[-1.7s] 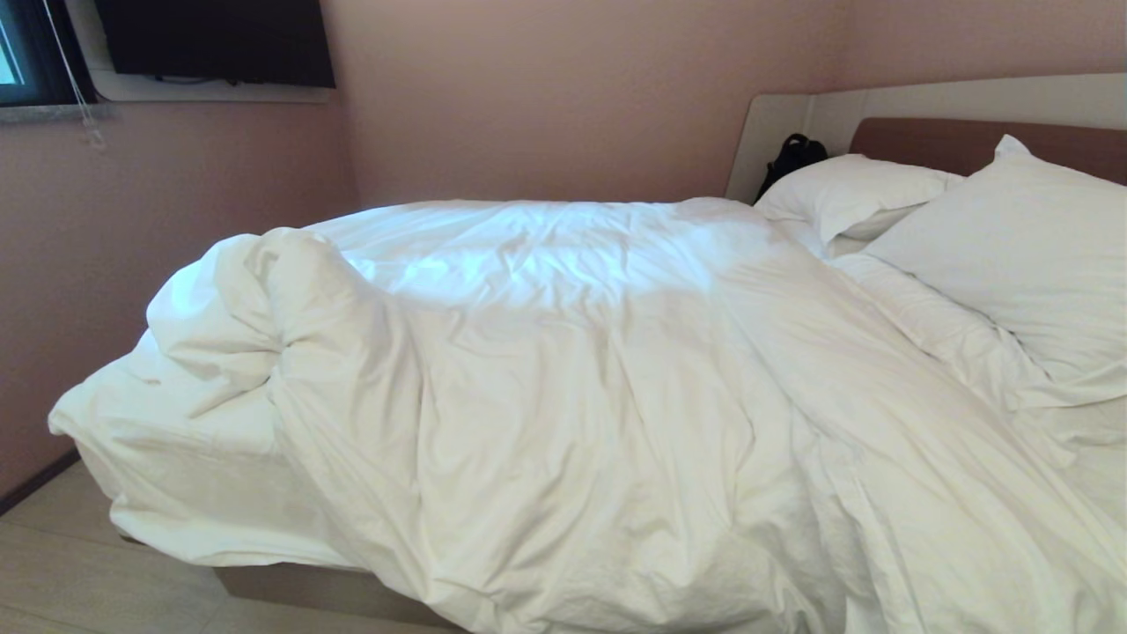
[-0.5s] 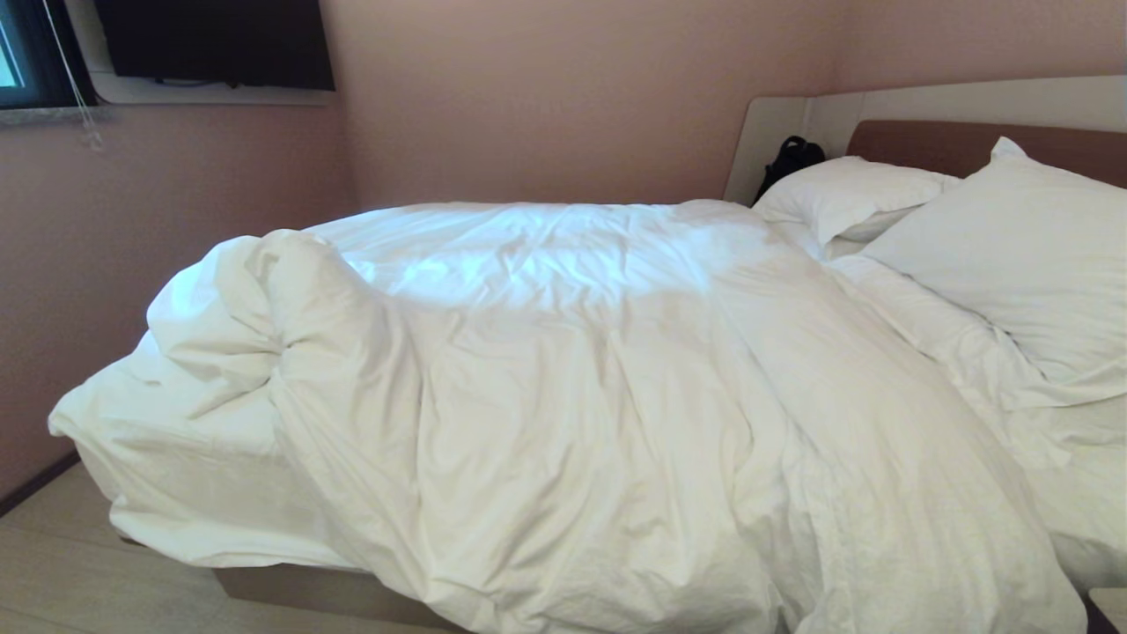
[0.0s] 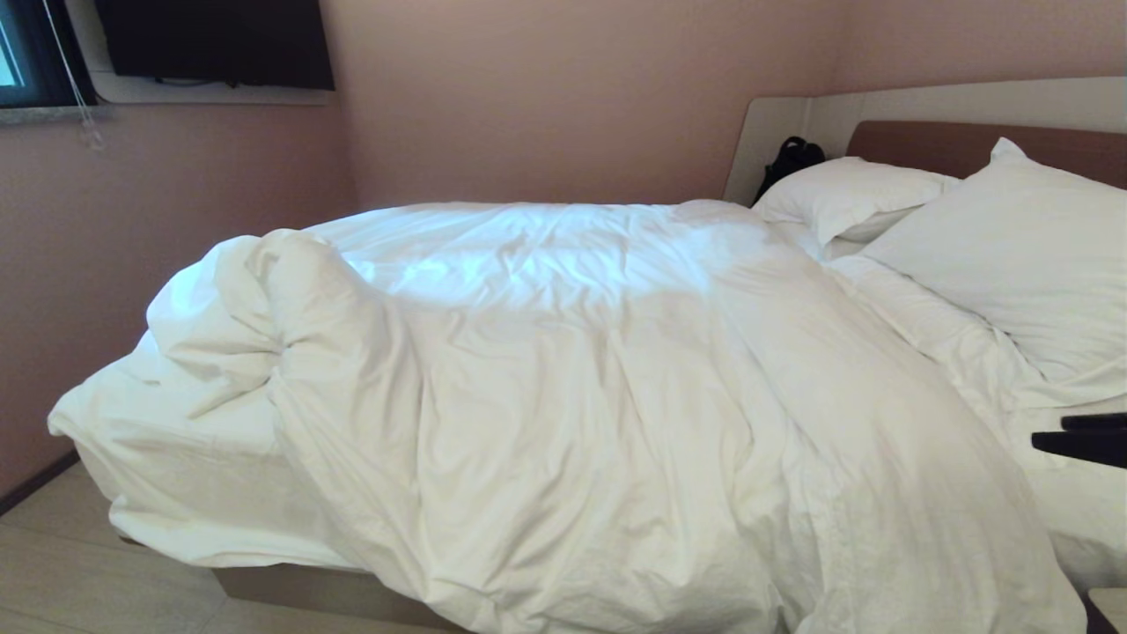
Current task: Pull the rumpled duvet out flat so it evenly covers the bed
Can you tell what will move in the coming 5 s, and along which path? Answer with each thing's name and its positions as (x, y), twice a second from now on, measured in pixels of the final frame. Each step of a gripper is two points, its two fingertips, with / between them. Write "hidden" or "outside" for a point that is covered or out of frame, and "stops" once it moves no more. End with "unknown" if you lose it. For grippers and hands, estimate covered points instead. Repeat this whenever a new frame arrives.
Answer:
robot's right gripper: (1021, 428)/(1047, 412) (863, 392)/(865, 392) (795, 386)/(795, 386) (810, 395)/(848, 396) (799, 412)/(870, 408) (788, 431)/(869, 421) (784, 438)/(866, 427) (800, 431)/(877, 422) (842, 419)/(850, 419) (843, 394)/(843, 394) (783, 380)/(783, 380)

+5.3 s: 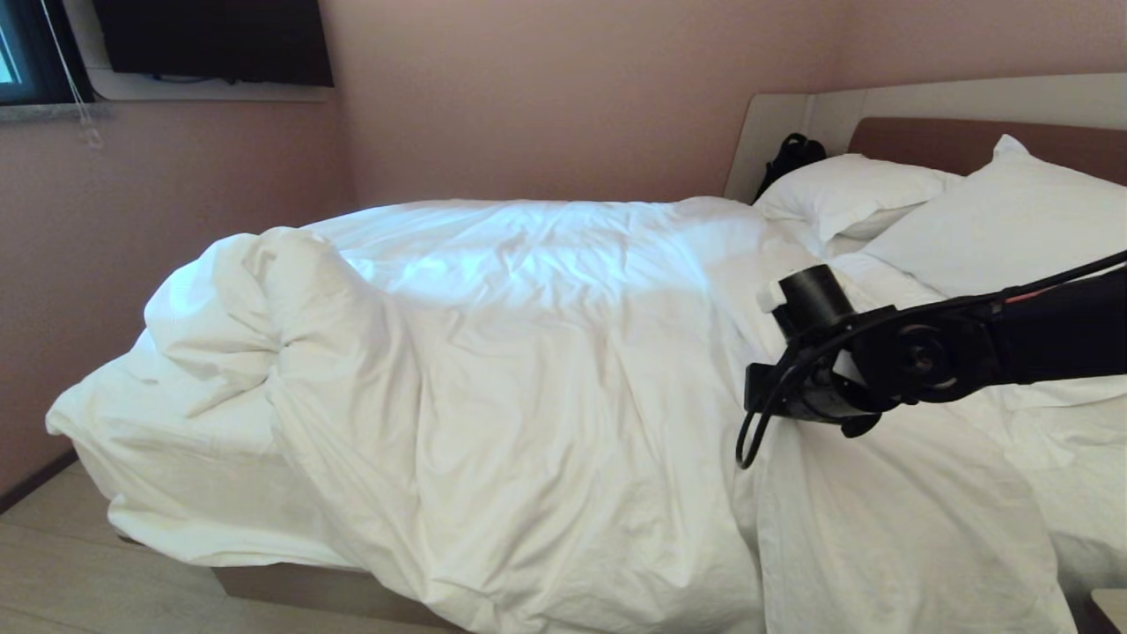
robot's right gripper: (753, 399)/(754, 399) (741, 421)/(749, 422) (721, 407)/(776, 413) (777, 354)/(830, 364) (822, 346)/(822, 346) (850, 303)/(851, 303) (1114, 219)/(1115, 219) outside stops

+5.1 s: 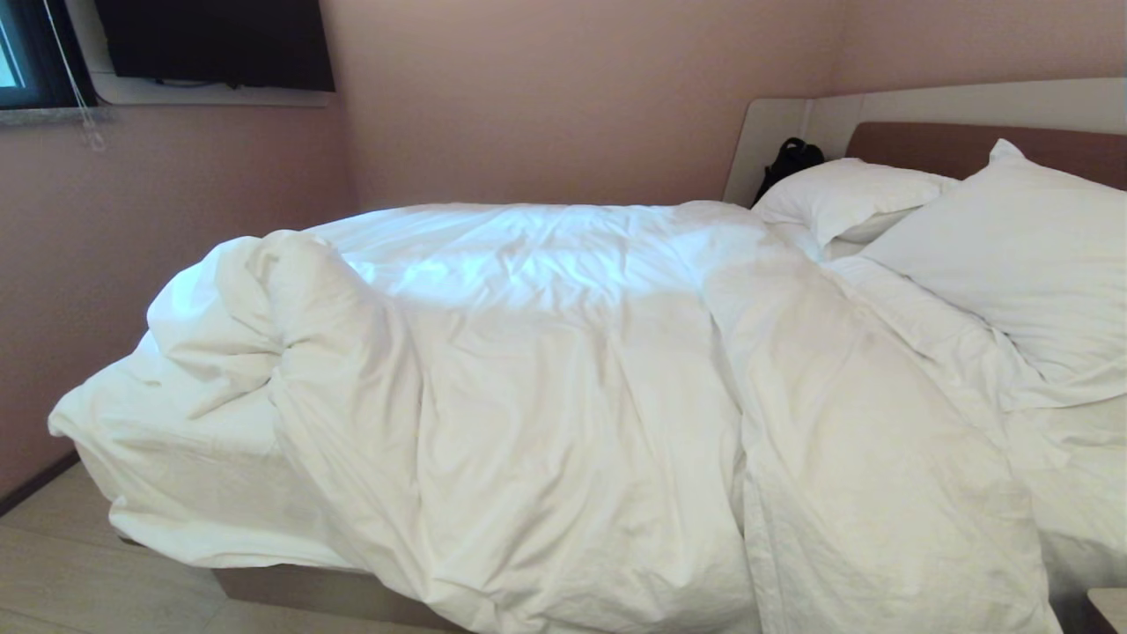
white duvet: (620, 398) (620, 398) (620, 398) (620, 398) (620, 398) (620, 398) (620, 398) (620, 398) (620, 398) (645, 399) (669, 400)

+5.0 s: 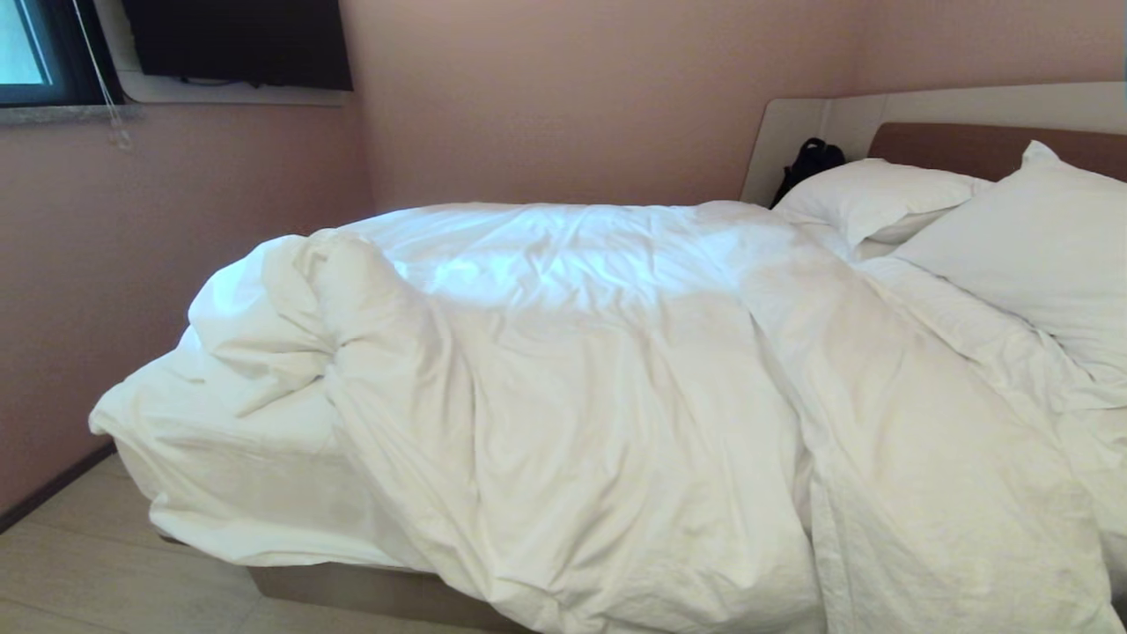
white duvet: (669, 400) (718, 401) (751, 399) (780, 396) (805, 392) (829, 389) (847, 385) (859, 382) (859, 386) (852, 394) (843, 403)

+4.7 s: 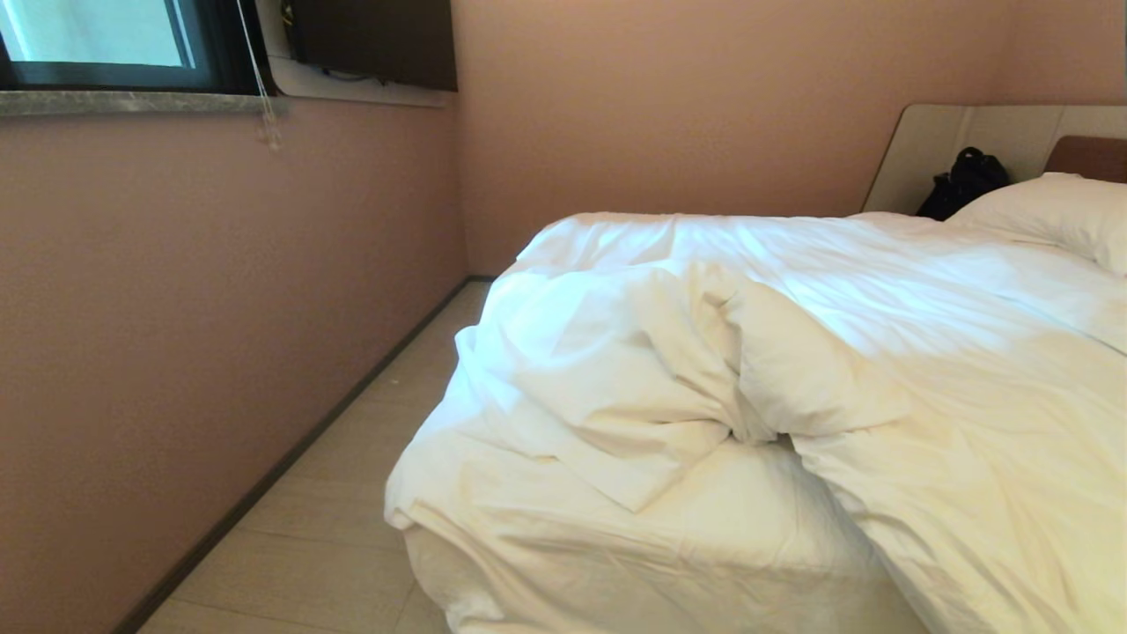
robot's left gripper: outside outside outside outside outside (180, 445)/(183, 444) (398, 388)/(400, 388) (507, 397)/(509, 397) (555, 402)/(557, 402) (587, 421)/(604, 429) (592, 418)/(639, 445)

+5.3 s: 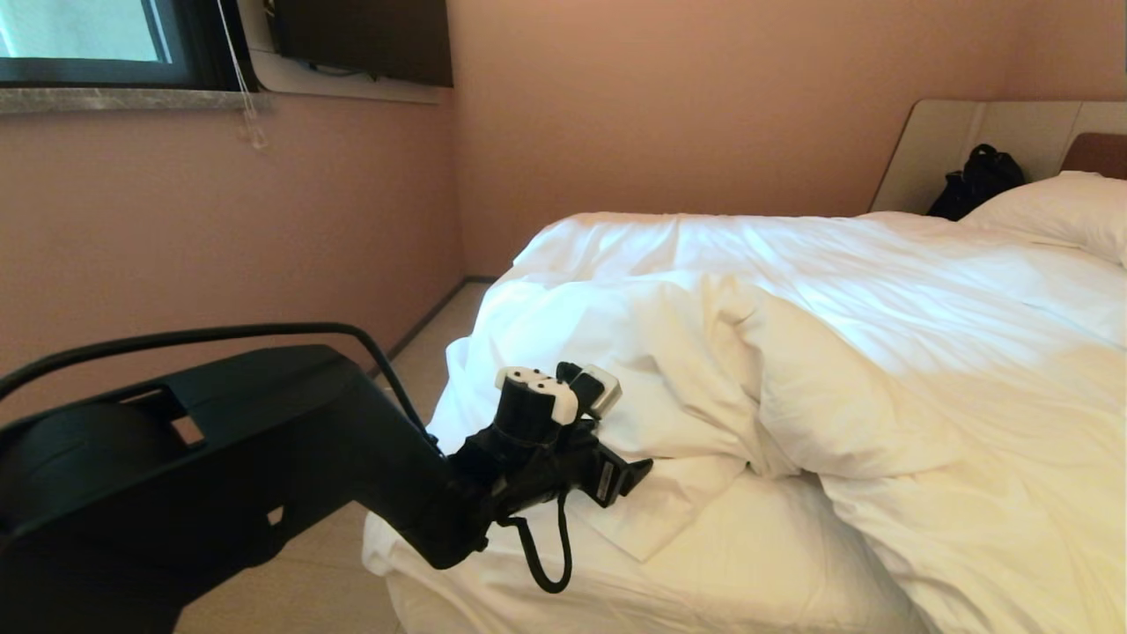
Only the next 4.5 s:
white duvet: (838, 407) (838, 407) (838, 407) (838, 407) (836, 407) (829, 407) (799, 414) (743, 429) (730, 433) (724, 437)
robot's left gripper: (588, 419)/(642, 455) (584, 427)/(641, 465) (583, 437)/(639, 475) (596, 446)/(625, 464) (598, 449)/(602, 451) (553, 410)/(558, 412) (456, 368)/(463, 370) (302, 369)/(306, 369) (267, 379)/(271, 379) (247, 405)/(250, 405)

